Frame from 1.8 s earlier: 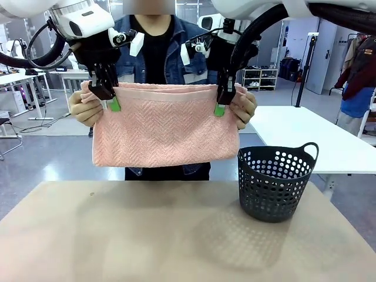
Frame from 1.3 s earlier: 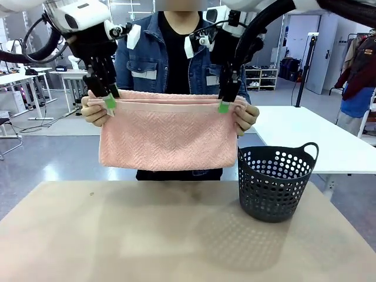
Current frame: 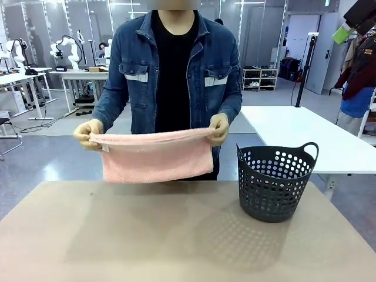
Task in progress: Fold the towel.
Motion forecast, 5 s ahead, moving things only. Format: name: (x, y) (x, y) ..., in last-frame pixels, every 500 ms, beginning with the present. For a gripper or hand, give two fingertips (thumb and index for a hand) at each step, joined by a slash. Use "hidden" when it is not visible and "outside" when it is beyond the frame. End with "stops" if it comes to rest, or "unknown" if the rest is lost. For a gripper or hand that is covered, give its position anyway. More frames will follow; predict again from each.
pink towel: (156, 155) (154, 184) (152, 213) (147, 210) (156, 206) (169, 206) (174, 207) (173, 218) (172, 240) stops
hand on the left: (96, 133)/(90, 137) (105, 167)/(93, 172) (115, 200)/(96, 206) (113, 189)/(96, 193) (143, 168)/(132, 177) (180, 165)/(173, 181) (190, 173)/(186, 190) (148, 168)/(147, 174) (124, 175)/(121, 180) (116, 180)/(112, 187) (134, 179)/(129, 186)
hand on the right: (211, 128)/(208, 136) (206, 162)/(211, 171) (201, 197)/(214, 206) (198, 194)/(206, 197) (195, 193)/(203, 197) (198, 190)/(203, 198) (198, 185)/(204, 198) (192, 199)/(205, 209) (201, 209)/(211, 216) (227, 166)/(231, 168) (233, 155)/(231, 157)

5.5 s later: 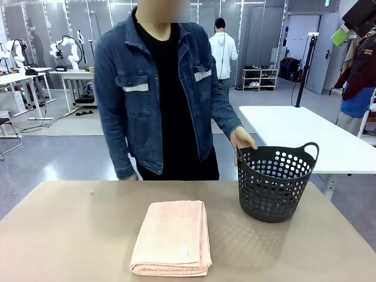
black perforated basket: (276, 182) (282, 148) (289, 114) (289, 111) (293, 113) stops
hand on the left: (137, 179)/(132, 186) (177, 176)/(171, 181) (218, 173)/(211, 176) (237, 165)/(231, 168) (238, 165)/(232, 169) (242, 166)/(237, 170) (251, 166)/(246, 170) (253, 166)/(247, 172) (251, 157)/(246, 162) (243, 151)/(238, 156) (247, 152)/(242, 158)
hand on the right: (256, 148)/(243, 156) (262, 126)/(254, 133) (268, 103)/(266, 110) (271, 100)/(269, 107) outside outside outside outside outside outside outside
robot's left gripper: outside outside outside (62, 144)/(42, 143) (109, 183)/(90, 188) (136, 198)/(117, 205) (151, 211)/(134, 220) (154, 223)/(140, 235) (158, 231)/(146, 242) (157, 236)/(152, 241) (155, 238)/(153, 240)

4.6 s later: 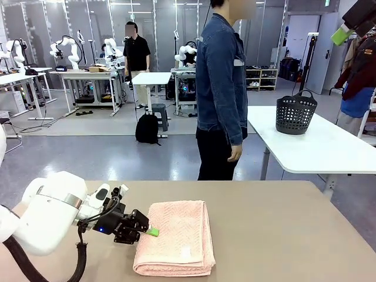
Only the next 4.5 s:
pink towel: (175, 239) (169, 238) (138, 238) (89, 236) (51, 231) (34, 228) stops
hand on the left: (240, 155)/(235, 160) (249, 152)/(244, 158) (253, 151)/(247, 158) (251, 153)/(246, 160) (250, 154)/(245, 160) (250, 154)/(244, 161) (249, 154)/(243, 161) stops
robot's left gripper: (155, 239)/(154, 240) (154, 238)/(152, 240) (128, 237)/(126, 239) (71, 231)/(69, 233) (20, 225)/(18, 227) (13, 216)/outside (5, 207)/outside outside stops

